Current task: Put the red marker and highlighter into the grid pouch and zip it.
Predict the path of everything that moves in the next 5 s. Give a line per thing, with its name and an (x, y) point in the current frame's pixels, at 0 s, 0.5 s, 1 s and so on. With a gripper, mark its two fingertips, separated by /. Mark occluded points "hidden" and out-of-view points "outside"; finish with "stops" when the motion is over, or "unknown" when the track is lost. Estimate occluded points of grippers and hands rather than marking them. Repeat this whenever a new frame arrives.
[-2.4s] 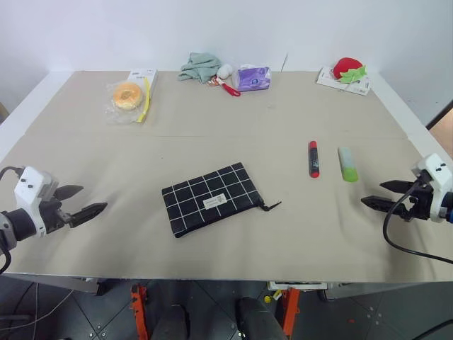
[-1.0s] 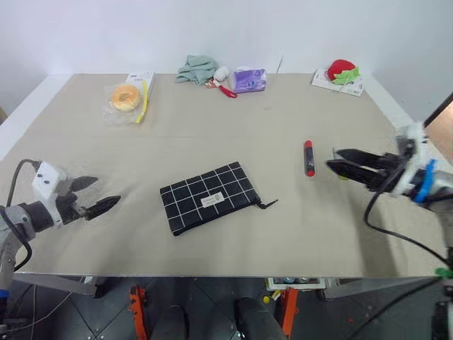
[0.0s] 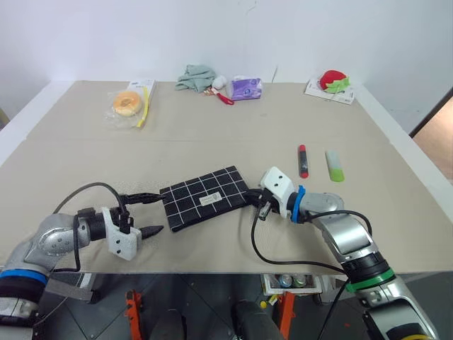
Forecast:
black grid pouch: (207, 198) (208, 197) (208, 193) (210, 191) (212, 189) (213, 189) (215, 190) (221, 191) (227, 191) (228, 184) (228, 185)
red marker: (303, 161) (304, 162) (304, 162) (309, 163) (312, 164) (317, 165) (317, 165) stops
green highlighter: (334, 166) (335, 166) (336, 167) (340, 168) (345, 169) (349, 171) (350, 171) (352, 171) stops
left gripper: (166, 196)/(164, 227) (180, 203)/(176, 221) (194, 208)/(190, 212) (196, 205)/(193, 209) (198, 204)/(195, 208) (200, 203)/(197, 207) (202, 203)/(199, 206) (209, 201)/(206, 205) (216, 199)/(212, 203) stops
right gripper: (241, 194)/(245, 191) (241, 194)/(245, 191) (242, 194)/(246, 191) (248, 183)/(253, 178) (251, 217)/(270, 199) (251, 208)/(256, 200) (242, 206)/(246, 203) (227, 209)/(230, 205) (211, 212)/(214, 208) (220, 207)/(222, 202) (231, 190)/(243, 174)

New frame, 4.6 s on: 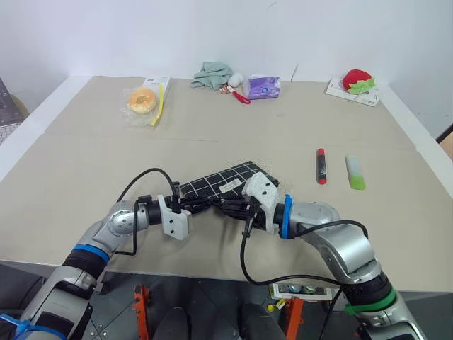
black grid pouch: (228, 184) (229, 185) (230, 184) (231, 184) (231, 183) (231, 184) (232, 184) (234, 184) (235, 182) (237, 180) (238, 178)
red marker: (321, 166) (321, 166) (321, 166) (319, 162) (312, 141) (299, 188) hidden hidden hidden hidden hidden
left gripper: (217, 200)/(214, 204) (219, 200)/(215, 203) (220, 199)/(217, 202) (221, 198)/(217, 202) (221, 198)/(217, 202) (221, 198)/(217, 201) (222, 196)/(219, 199) (224, 194)/(220, 197) (224, 191)/(221, 194) (225, 189)/(222, 191) (225, 188)/(222, 190)
right gripper: (219, 207)/(221, 203) (234, 186)/(249, 167) (278, 179)/(301, 172) (306, 172)/(330, 170) (312, 155)/(322, 149) (313, 197)/(316, 187) (288, 200)/(291, 191) (264, 193)/(268, 185) (295, 182)/(308, 178) (327, 171)/(347, 170) (342, 170)/(363, 169)

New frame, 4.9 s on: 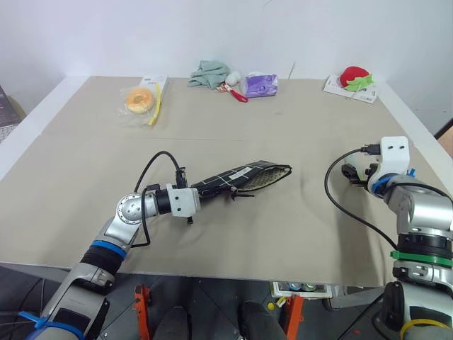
green highlighter: (353, 170) (333, 174) (313, 178) (287, 180) (256, 184) (259, 178) hidden hidden hidden hidden hidden
left gripper: (225, 188)/(222, 190) (225, 188)/(222, 190) (225, 188)/(222, 190) (226, 188)/(223, 190) (225, 187)/(222, 189) (228, 186)/(225, 188) (229, 185)/(226, 187) (229, 185)/(226, 187) (229, 185)/(226, 187) (229, 185)/(226, 187) (229, 203)/(219, 179)
right gripper: (344, 168)/(367, 169) (332, 179)/(348, 172) (320, 189)/(328, 176) (297, 190)/(300, 175) (262, 191)/(265, 177) (258, 189)/(261, 158) (250, 197)/(254, 171) (249, 190)/(251, 185) (280, 178)/(281, 173) (311, 165)/(311, 161) (315, 165)/(330, 149)

